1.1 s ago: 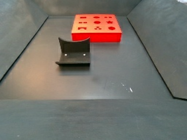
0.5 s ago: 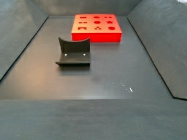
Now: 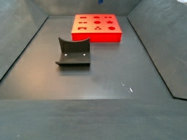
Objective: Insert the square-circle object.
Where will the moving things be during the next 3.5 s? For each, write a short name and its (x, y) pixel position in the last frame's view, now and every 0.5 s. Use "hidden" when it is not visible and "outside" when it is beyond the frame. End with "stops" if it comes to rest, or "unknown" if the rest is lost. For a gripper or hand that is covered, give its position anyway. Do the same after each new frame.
blue two-pronged square-circle peg: (101, 1) (101, 3) (103, 5) (105, 5) (107, 5) (108, 6) (110, 7) (110, 8)

